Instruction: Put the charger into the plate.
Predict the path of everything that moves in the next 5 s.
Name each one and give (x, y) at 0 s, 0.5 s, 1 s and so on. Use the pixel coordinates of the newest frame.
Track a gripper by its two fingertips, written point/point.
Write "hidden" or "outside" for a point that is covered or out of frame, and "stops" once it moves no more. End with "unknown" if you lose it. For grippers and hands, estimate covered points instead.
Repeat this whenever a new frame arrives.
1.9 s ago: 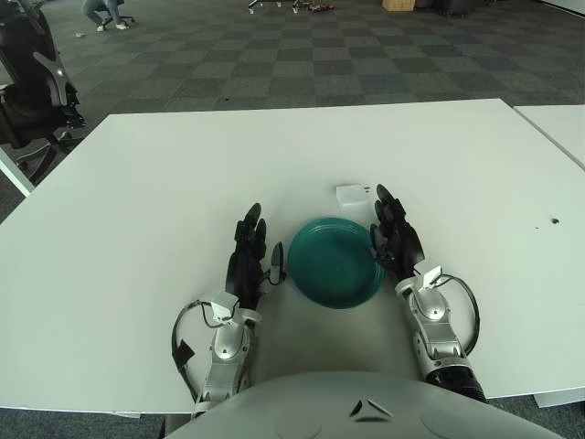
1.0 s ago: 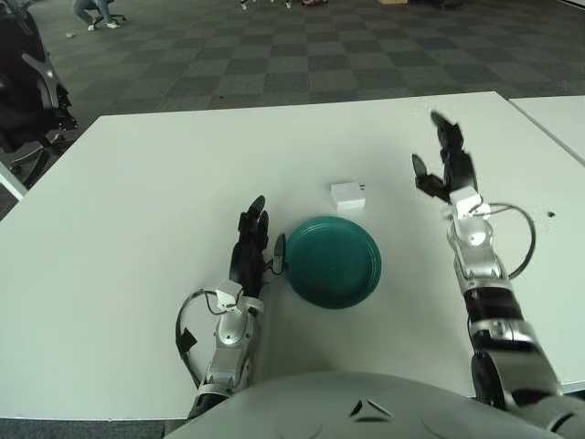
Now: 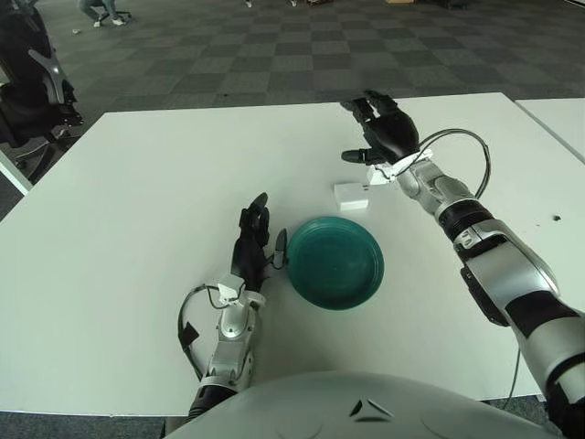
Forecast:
left gripper: (284, 229)/(266, 193) (288, 229)/(269, 192) (288, 228)/(269, 192) (288, 227)/(269, 193) (288, 227)/(270, 193) (289, 227)/(270, 193) (289, 227)/(271, 192) (290, 227)/(271, 192) (292, 227)/(274, 191) stops
right gripper: (342, 155)/(341, 102) (343, 174)/(335, 126) (345, 181)/(338, 138) (347, 188)/(342, 149) (349, 195)/(346, 161) (349, 195)/(345, 161) (349, 196)/(344, 161) stops

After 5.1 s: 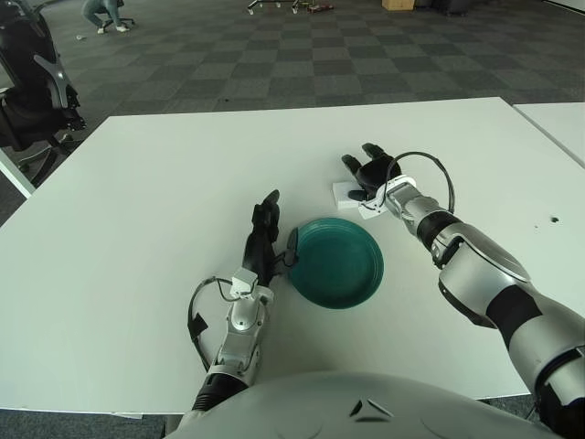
white charger: (348, 196) (347, 194) (348, 195) (347, 196) (337, 196) (329, 197) (326, 198) (324, 200) (323, 201) (320, 203) (318, 204)
left gripper: (296, 228)/(278, 190) (295, 225)/(277, 188) (294, 222)/(277, 187) (293, 221)/(276, 187) (292, 220)/(275, 187) (295, 220)/(277, 186) (298, 220)/(279, 185) (298, 218)/(277, 183) (293, 211)/(273, 177) (291, 207)/(271, 173) (279, 201)/(258, 171)
right gripper: (348, 194)/(343, 157) (356, 211)/(343, 171) (357, 213)/(343, 173) (355, 213)/(341, 173) (347, 213)/(331, 173) (340, 214)/(320, 176) (338, 215)/(317, 181) (336, 215)/(314, 185) (335, 216)/(313, 186) (332, 217)/(310, 187) (329, 217)/(307, 187)

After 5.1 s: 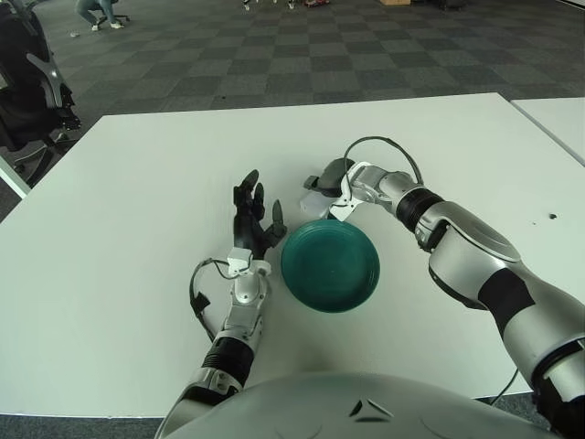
white charger: (318, 204) (317, 204) (317, 205) (317, 205) (317, 205) (318, 204) (321, 202) (322, 189) (320, 169) (314, 161) (320, 208)
left gripper: (277, 200)/(256, 170) (266, 196)/(246, 170) (262, 194)/(242, 169) (260, 193)/(240, 168) (255, 192)/(237, 168) (252, 192)/(233, 165) (250, 192)/(229, 163) (249, 192)/(227, 163) (249, 192)/(226, 163) (250, 193)/(228, 165) (250, 191)/(231, 167)
right gripper: (328, 217)/(306, 187) (327, 217)/(304, 189) (327, 218)/(304, 191) (326, 218)/(305, 191) (324, 218)/(306, 190) (324, 217)/(308, 187) (325, 216)/(313, 185) (327, 205)/(313, 172) (327, 187)/(308, 150) (322, 181)/(295, 141) (333, 224)/(297, 192)

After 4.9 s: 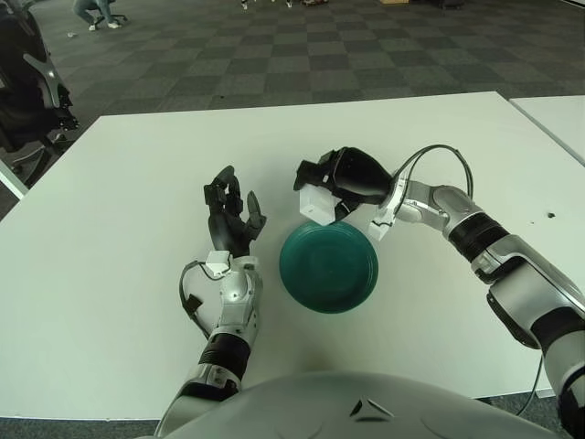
white charger: (319, 203) (324, 227) (326, 247) (321, 245) (323, 243) (327, 241) (329, 252) (327, 257) stops
left gripper: (250, 191)/(231, 166) (250, 192)/(231, 168) (251, 193)/(233, 170) (255, 193)/(239, 173) (258, 194)/(244, 174) (260, 195)/(250, 176) (262, 196)/(254, 177) (261, 196)/(254, 177) (261, 196)/(254, 177) (260, 196)/(253, 176) (256, 196)/(244, 170)
right gripper: (332, 219)/(296, 187) (340, 241)/(301, 212) (345, 258)/(303, 232) (339, 260)/(300, 229) (336, 263)/(304, 226) (334, 258)/(310, 221) (334, 261)/(309, 224) (335, 268)/(306, 226) (335, 267)/(306, 224) (340, 220)/(318, 170) (364, 190)/(338, 138)

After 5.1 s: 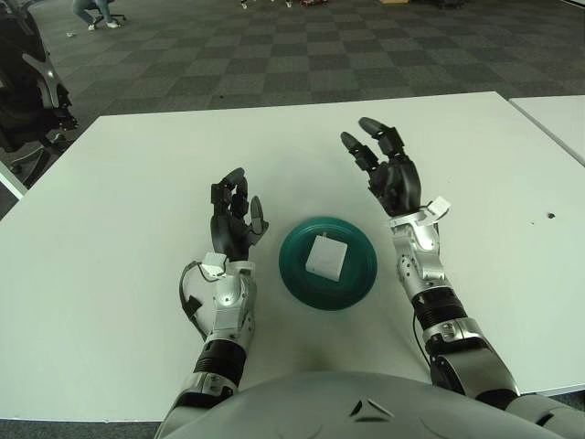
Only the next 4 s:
left gripper: (255, 196)/(242, 169) (255, 197)/(242, 168) (257, 198)/(245, 169) (261, 205)/(250, 174) (262, 222)/(247, 185) (260, 241)/(238, 197) (258, 246)/(235, 202) (253, 242)/(233, 203) (250, 218)/(240, 187)
right gripper: (370, 186)/(343, 134) (409, 177)/(378, 137) (398, 200)/(373, 162) (399, 204)/(380, 177) (390, 214)/(382, 182) (376, 224)/(379, 181) (373, 219)/(381, 180) (369, 205)/(380, 169) (363, 190)/(376, 163)

